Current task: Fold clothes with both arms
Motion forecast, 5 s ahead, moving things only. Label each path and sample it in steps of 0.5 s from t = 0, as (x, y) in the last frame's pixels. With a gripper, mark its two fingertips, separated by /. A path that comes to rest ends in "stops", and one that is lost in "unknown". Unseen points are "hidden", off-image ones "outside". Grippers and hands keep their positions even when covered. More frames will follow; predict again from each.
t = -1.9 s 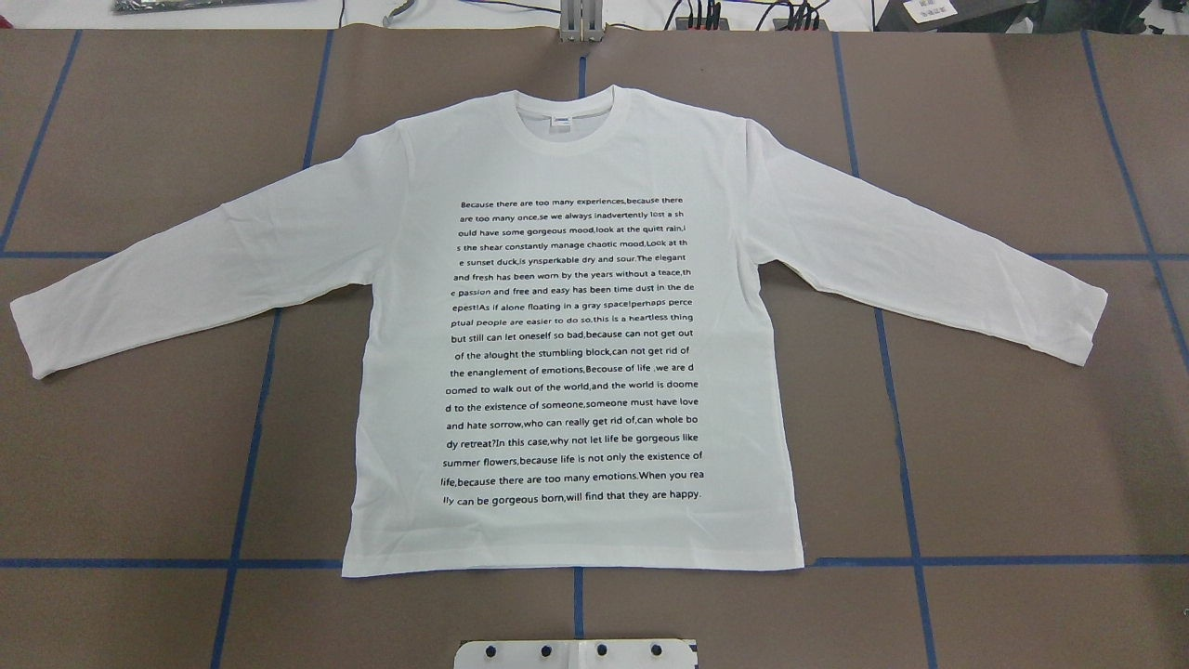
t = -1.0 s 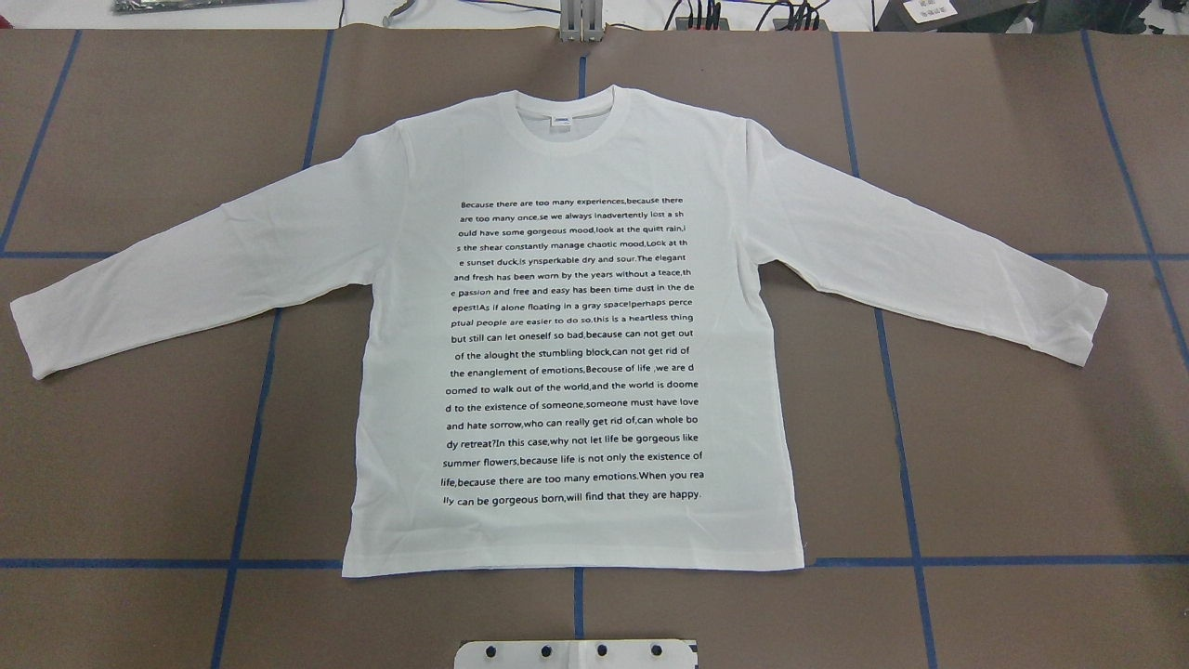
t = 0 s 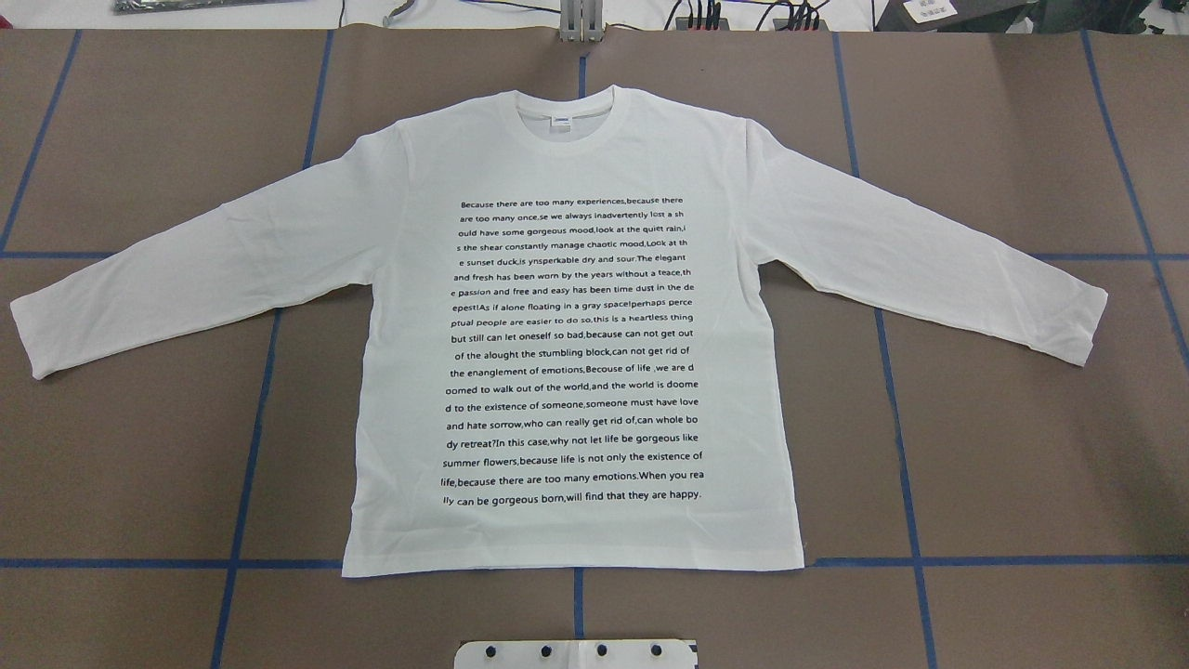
white long-sleeve printed shirt: (567, 320) (567, 320) (567, 320) (567, 320) (567, 320) (567, 320) (561, 318) (547, 319) (532, 322) (524, 326) (521, 328)
robot's right gripper: outside (1087, 308)/(1148, 312) (1070, 331)/(1120, 333) (1062, 340)/(1108, 341) (1059, 345)/(1094, 345) (1071, 337)/(1072, 337) (1034, 263)/(1036, 263) (864, 151)/(866, 151) (673, 101)/(674, 101) (527, 132)/(528, 132) (467, 183)/(469, 183)

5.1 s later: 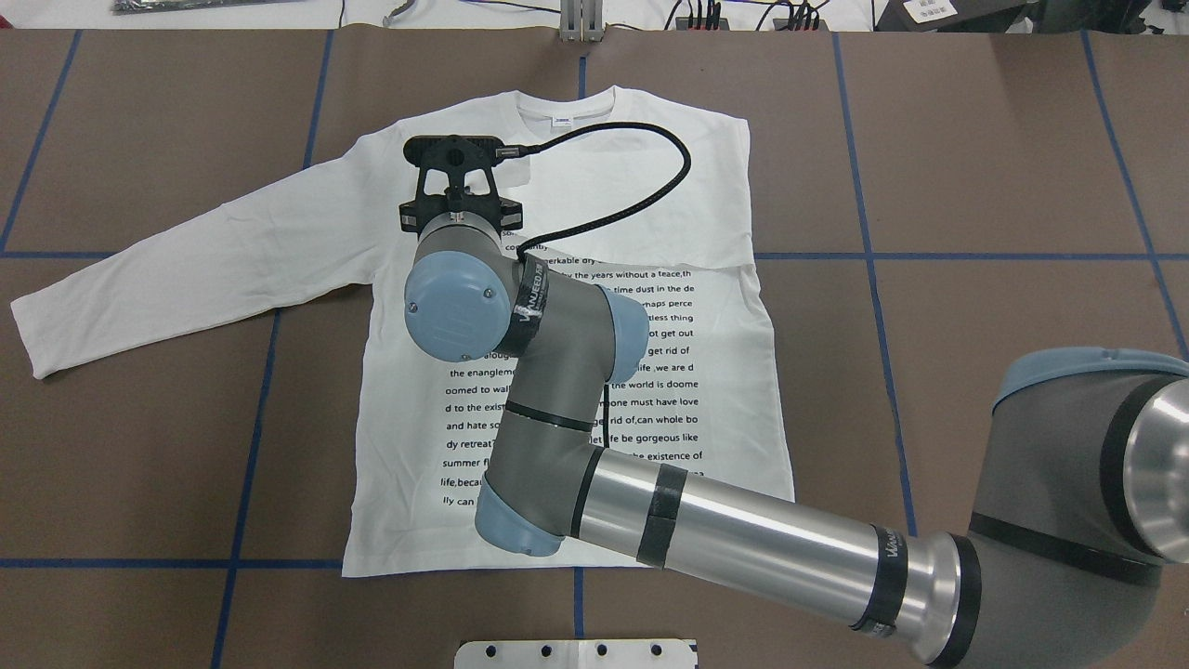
robot's left gripper: outside outside outside outside outside outside outside outside/(43, 338) (17, 345)/(68, 371) (25, 359)/(67, 381) (41, 369)/(51, 375)
robot's right gripper: (461, 196)/(463, 196) (435, 233)/(437, 233) (393, 238)/(432, 239) (411, 206)/(486, 212) (521, 151)/(595, 161) (702, 112)/(778, 119) (865, 119)/(940, 118) (892, 125)/(967, 123) stops

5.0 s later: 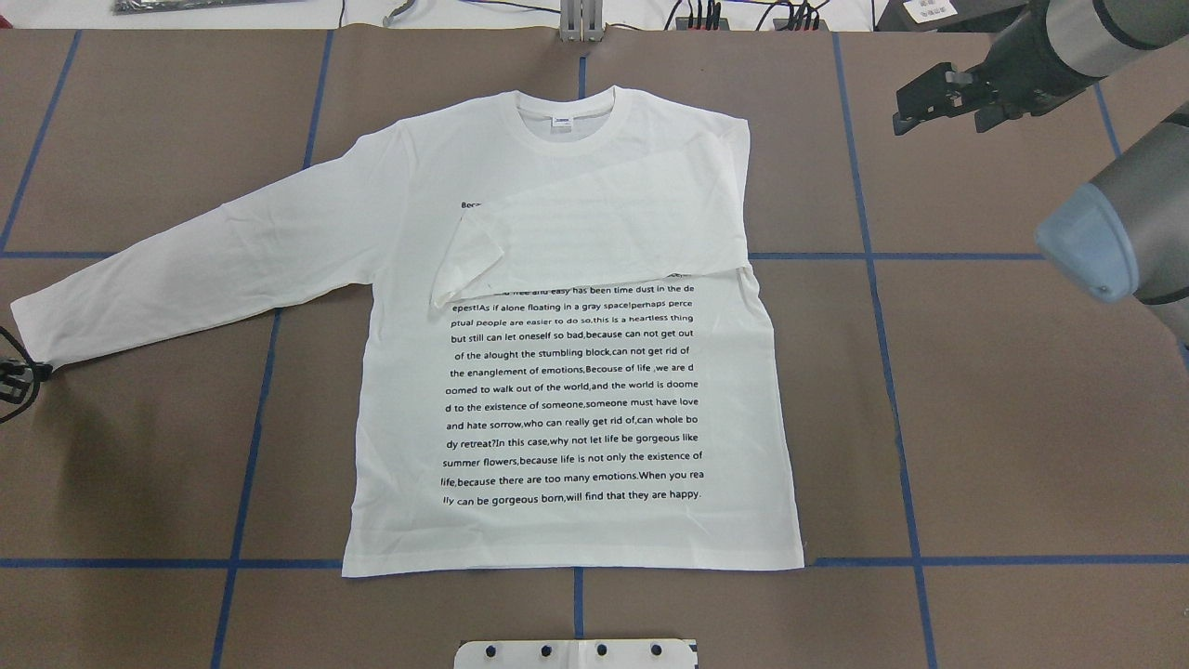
white long-sleeve printed shirt: (520, 329) (524, 327) (539, 326) (553, 328) (561, 332) (568, 336) stops
robot's left gripper: (41, 369)/(51, 375) (61, 327)/(61, 327) (123, 207)/(123, 208) (335, 112)/(336, 112) (553, 103)/(554, 103) (678, 211)/(680, 211) (661, 278)/(711, 274) (550, 241)/(621, 250) (398, 190)/(463, 217) (356, 185)/(419, 216) (352, 187)/(415, 217)
robot's right gripper: (896, 128)/(971, 125) (895, 127)/(971, 124) (896, 127)/(971, 124) (896, 127)/(971, 124) (897, 127)/(972, 125) (897, 127)/(973, 125) (890, 128)/(966, 125) (795, 151)/(871, 153) (680, 183)/(752, 189) (650, 228)/(717, 233) (650, 238)/(717, 241)

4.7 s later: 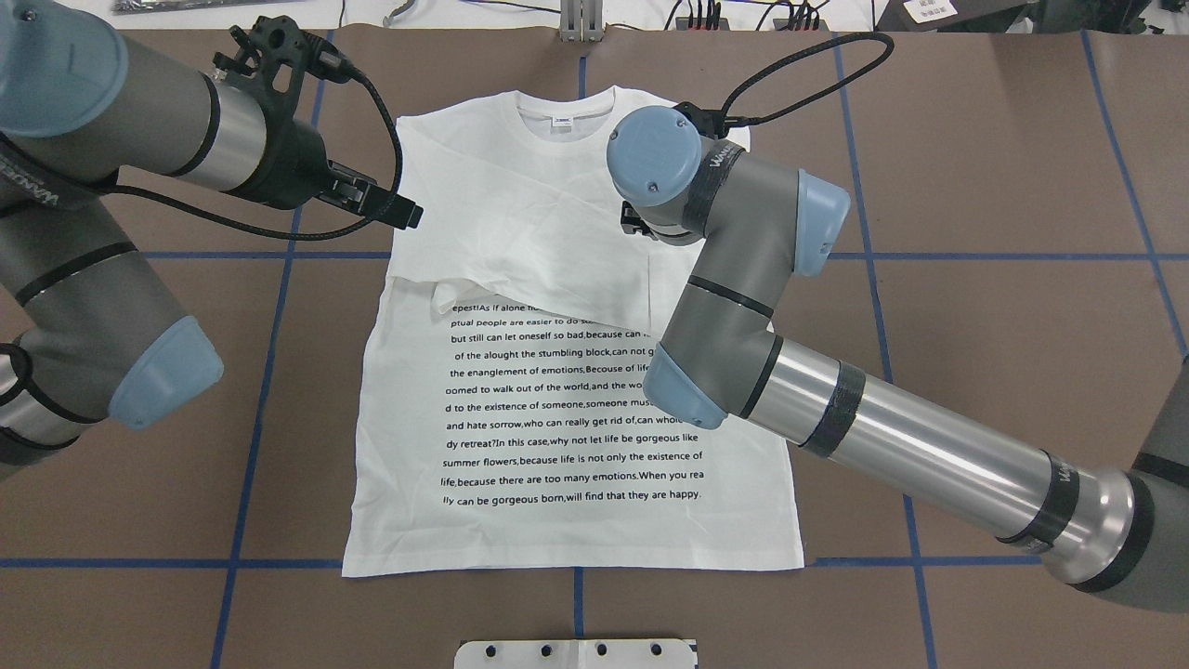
robot's left gripper: (354, 186)/(417, 217) (348, 190)/(411, 219) (345, 193)/(408, 223) (344, 193)/(407, 223) (342, 195)/(406, 225) (343, 197)/(406, 225) (343, 196)/(407, 225) (340, 198)/(404, 226) (281, 233)/(346, 260) (204, 333)/(274, 350) (260, 464)/(333, 467)
robot's right gripper: (657, 235)/(724, 238) (643, 241)/(708, 243) (637, 254)/(700, 256) (642, 272)/(704, 272) (661, 276)/(723, 274) (717, 285)/(780, 275) (779, 285)/(846, 267) (766, 263)/(844, 243) (763, 292)/(850, 284) (738, 405)/(818, 408) (750, 482)/(832, 487)

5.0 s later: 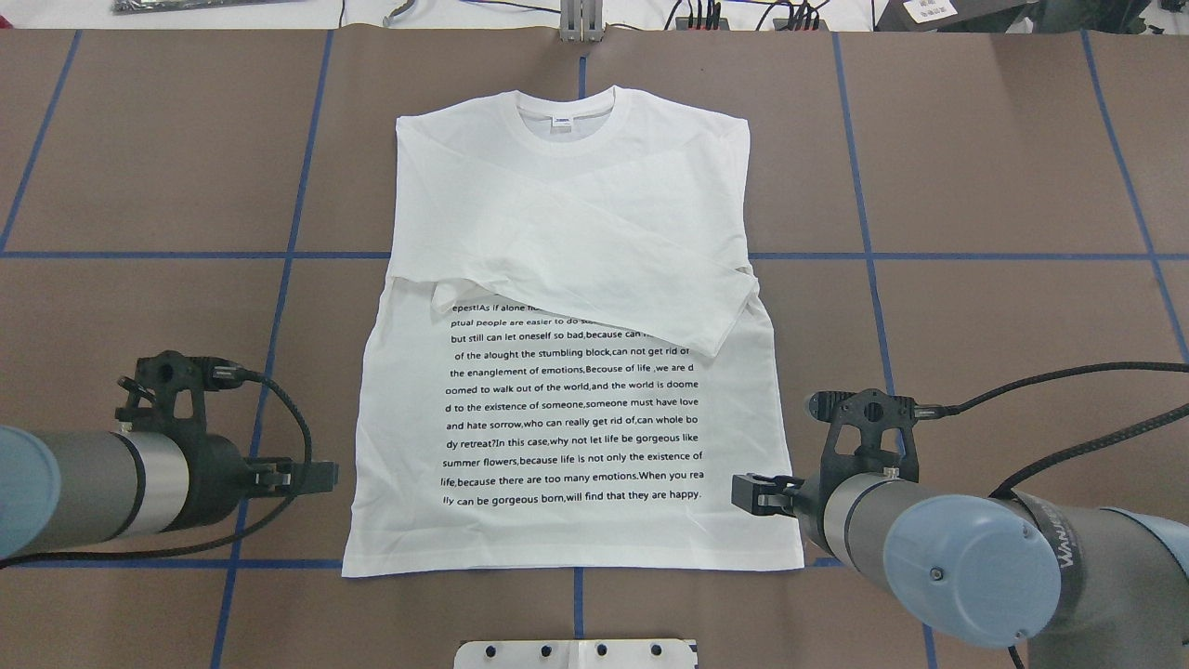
robot's left gripper: (259, 463)/(332, 466) (315, 526)/(371, 525) (322, 546)/(367, 546) (336, 559)/(374, 559) (345, 565)/(380, 565) (360, 565)/(366, 565) (369, 549)/(371, 549) (378, 534)/(380, 534) (374, 519)/(376, 519) (371, 508)/(373, 508) (368, 507)/(370, 507)
robot's right gripper: (750, 482)/(831, 487) (755, 487)/(837, 492) (756, 489)/(837, 494) (756, 489)/(837, 494) (756, 489)/(837, 494) (757, 489)/(838, 494) (767, 499)/(848, 504) (771, 530)/(844, 536) (785, 560)/(845, 566) (773, 566)/(823, 569) (764, 563)/(805, 566)

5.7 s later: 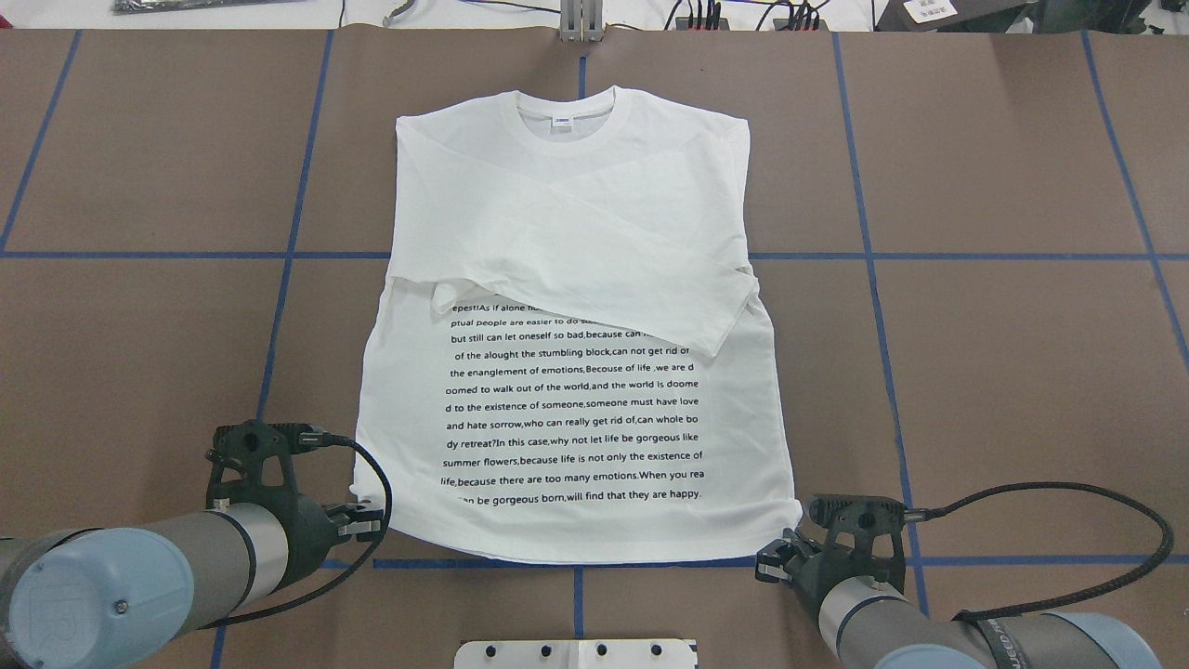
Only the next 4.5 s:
white long-sleeve printed shirt: (572, 338) (576, 349) (577, 403) (569, 328) (562, 296) stops
robot's left gripper: (366, 508)/(367, 508) (344, 532)/(346, 532) (304, 560)/(307, 560) (308, 371)/(310, 371) (297, 223)/(299, 223) (337, 196)/(339, 196) (369, 192)/(370, 192) (374, 196)/(376, 196) (325, 223)/(387, 234) (328, 340)/(394, 346)
robot's right gripper: (787, 537)/(790, 537) (821, 547)/(824, 547) (873, 522)/(876, 522) (817, 378)/(820, 378) (781, 256)/(783, 256) (768, 186)/(771, 186) (744, 181)/(746, 181) (747, 187)/(755, 187) (726, 186)/(783, 184) (720, 186)/(792, 184)

